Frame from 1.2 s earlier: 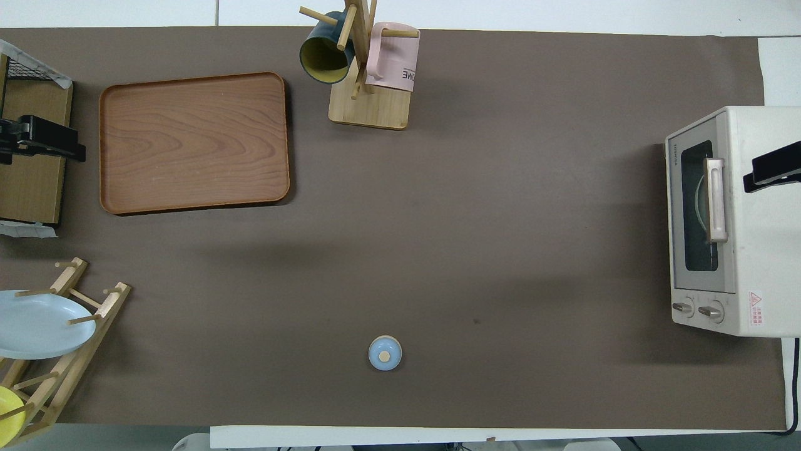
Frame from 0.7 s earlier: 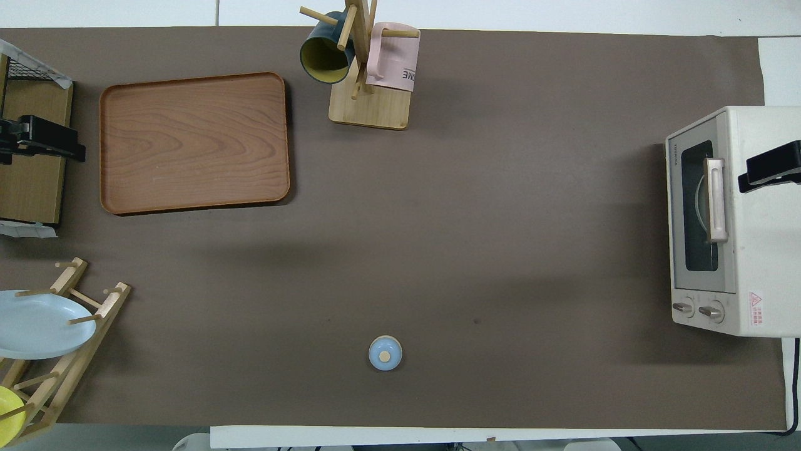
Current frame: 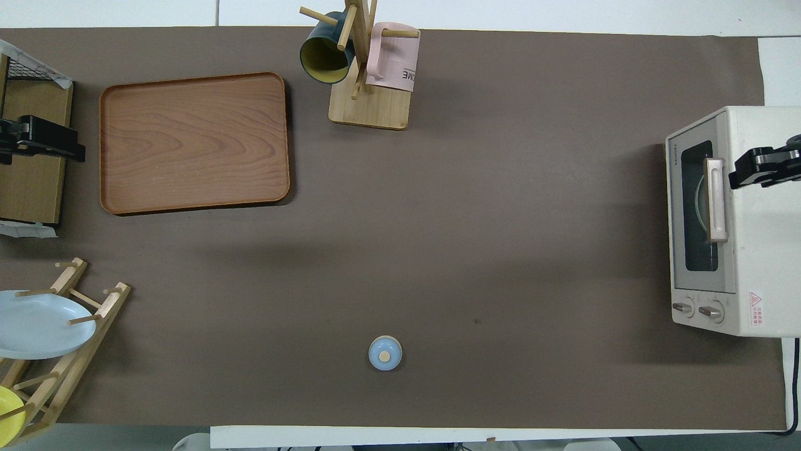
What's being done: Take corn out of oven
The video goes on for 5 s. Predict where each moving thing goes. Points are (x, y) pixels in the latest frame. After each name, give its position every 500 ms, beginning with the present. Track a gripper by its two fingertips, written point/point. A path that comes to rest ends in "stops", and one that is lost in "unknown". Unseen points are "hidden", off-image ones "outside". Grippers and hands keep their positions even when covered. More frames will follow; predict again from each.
toaster oven door: (700, 203) (700, 203) (699, 203) (690, 203) (646, 208) (632, 212) stops
light green plate: (736, 207) (736, 207) (736, 207) hidden (710, 210) (695, 210) (688, 210) (688, 210) (688, 210) hidden (529, 200)
yellow corn cob: hidden hidden hidden hidden (717, 213) (704, 213) (697, 213) (697, 213) hidden hidden (536, 203)
robot's right gripper: (771, 178)/(740, 181) (738, 189)/(738, 189) (730, 199)/(730, 200) (702, 199)/(702, 199) (613, 194)/(612, 194) (590, 189)/(586, 188) (636, 185)/(612, 182) (666, 197)/(643, 193) (661, 199)/(646, 197) (627, 187)/(625, 187) (441, 191)/(440, 191)

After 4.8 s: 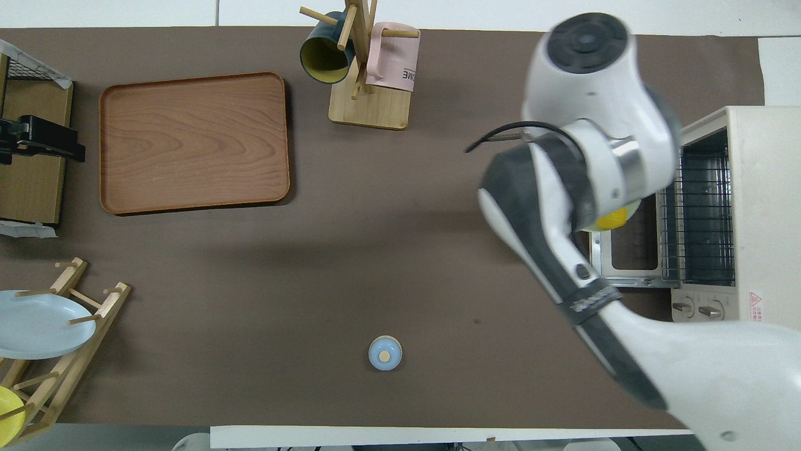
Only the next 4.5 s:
toaster oven door: (631, 213) (631, 213) (631, 213) (631, 213) (631, 213) (633, 212) (658, 207) (694, 203) stops
light green plate: (603, 185) (395, 225) (386, 222) (384, 222) stops
yellow corn cob: (611, 188) (400, 229) hidden (384, 223) (384, 223) (381, 221) (353, 202) (233, 160) (196, 140) (192, 138)
robot's left gripper: (76, 153)/(7, 155) (76, 153)/(7, 155) (76, 153)/(7, 156) (172, 178)/(111, 178) (374, 211)/(328, 215) (404, 220)/(361, 224) (378, 206)/(350, 209) (245, 157)/(217, 159) (208, 135)/(174, 135) (109, 126)/(50, 135)
robot's right gripper: (524, 178)/(522, 178) (353, 213)/(352, 213) (345, 197)/(325, 189) (479, 158)/(469, 156) (581, 201)/(580, 201) (587, 206)/(587, 206) (615, 198)/(614, 198) (705, 194)/(695, 194) (790, 197)/(722, 195) outside/(748, 194)

